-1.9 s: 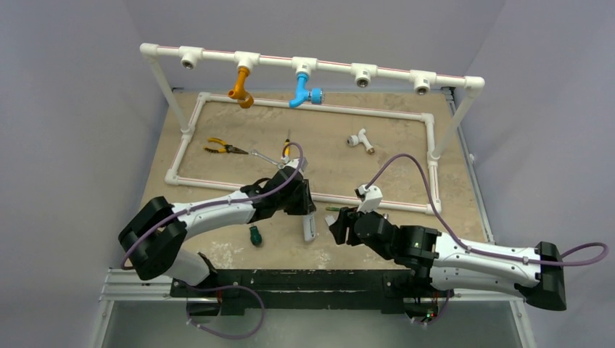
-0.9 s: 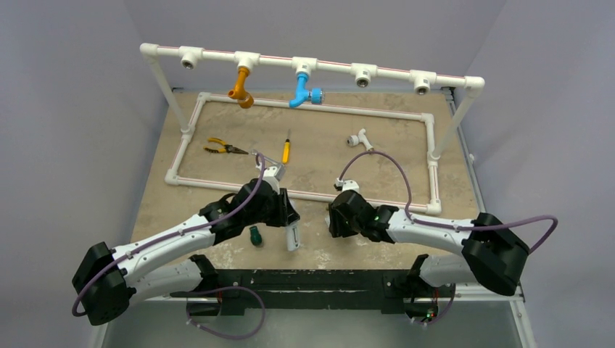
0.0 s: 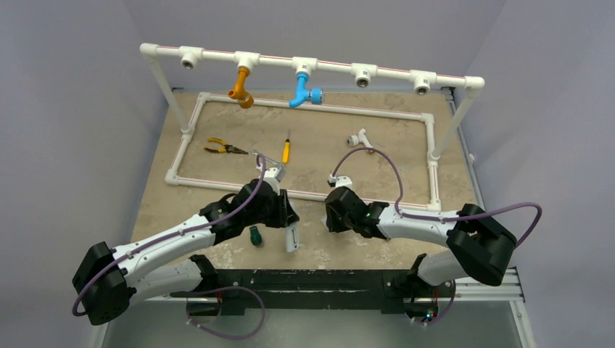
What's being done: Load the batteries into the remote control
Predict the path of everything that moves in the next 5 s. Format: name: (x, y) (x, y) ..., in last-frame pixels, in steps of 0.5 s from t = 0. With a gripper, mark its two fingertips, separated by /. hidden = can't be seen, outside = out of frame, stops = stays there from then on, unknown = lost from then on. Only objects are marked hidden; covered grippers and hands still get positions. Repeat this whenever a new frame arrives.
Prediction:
robot's right gripper: (328, 224)/(333, 222) (327, 225)/(333, 223) (324, 226)/(335, 223) (328, 224)/(334, 223) (335, 228)/(341, 227) (340, 232)/(346, 230) (327, 231)/(338, 227) (327, 231)/(342, 226) (338, 229)/(348, 227) (339, 231)/(347, 228) (333, 235)/(341, 232)

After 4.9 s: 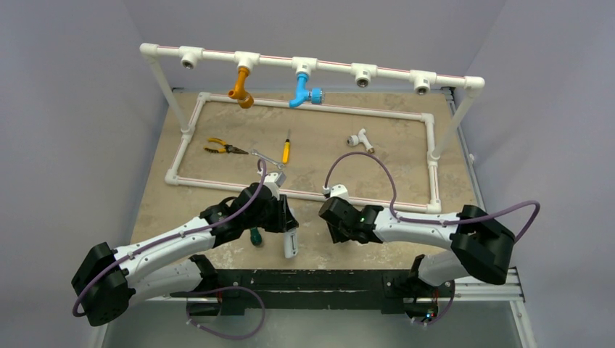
robot's right gripper: (334, 234)/(343, 231) (334, 235)/(340, 232) (338, 238)/(341, 237) (341, 237)/(344, 237) (346, 236)/(357, 235) (344, 235)/(353, 234) (343, 233)/(349, 232) (338, 233)/(346, 232) (340, 235)/(346, 234) stops

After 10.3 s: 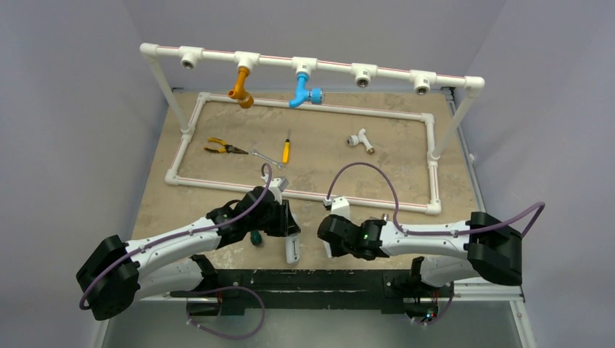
white remote control: (291, 238) (285, 236) (266, 233) (262, 234) (262, 234) (263, 235) stops
small white battery cover: (329, 248) hidden hidden hidden (341, 240) stops
robot's left gripper: (295, 228)/(299, 229) (287, 225)/(291, 225) (267, 221)/(271, 220) (263, 223)/(267, 222) (263, 222)/(267, 222) (264, 223)/(268, 223) (266, 223)/(270, 223) stops
robot's right gripper: (332, 245)/(333, 245) (344, 236)/(345, 235) (346, 233)/(347, 232) (332, 241)/(339, 236) (323, 223)/(338, 219) (323, 214)/(341, 213) (319, 213)/(338, 206) (318, 212)/(334, 205) (325, 214)/(332, 211) (325, 213)/(328, 212) (333, 220)/(335, 219)

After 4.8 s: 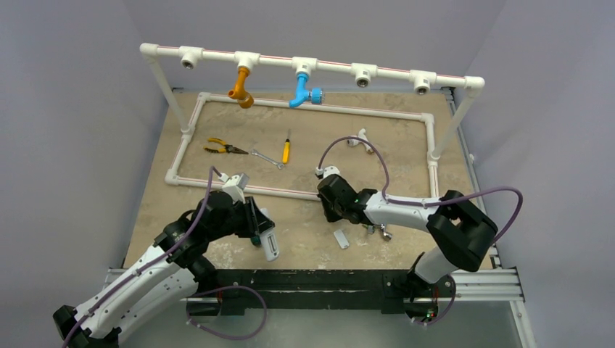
white remote control: (267, 235) (267, 229) (266, 218) (268, 218) (266, 223) (267, 225) (267, 225) (269, 223) (271, 220) (276, 218) (282, 218)
green battery: hidden (331, 205) (316, 221) (311, 239) (309, 244) (308, 242) (308, 237) (309, 234) (310, 230) (310, 218) (304, 209)
robot's left gripper: (268, 223)/(273, 223) (269, 219)/(273, 219) (269, 204)/(272, 205) (273, 207)/(276, 210) (271, 211)/(272, 216) (271, 214)/(272, 220) (271, 214)/(272, 220) (273, 211)/(274, 216) (274, 209)/(275, 213) (275, 203)/(277, 206) (282, 207)/(284, 206)
robot's right gripper: (327, 214)/(329, 213) (333, 213)/(335, 212) (317, 226)/(318, 224) (315, 242)/(315, 239) (313, 248)/(313, 245) (313, 245)/(313, 242) (314, 240)/(313, 237) (314, 237)/(314, 234) (314, 236)/(314, 233) (317, 220)/(318, 217) (305, 214)/(306, 212)

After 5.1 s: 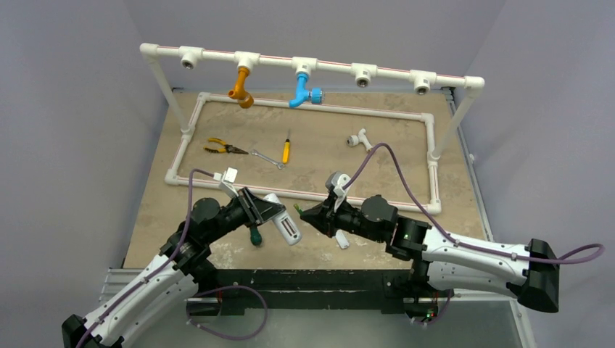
green battery: (299, 210) (289, 213) (289, 216) stops
robot's right gripper: (301, 215)/(302, 213) (290, 223)/(291, 221) stops

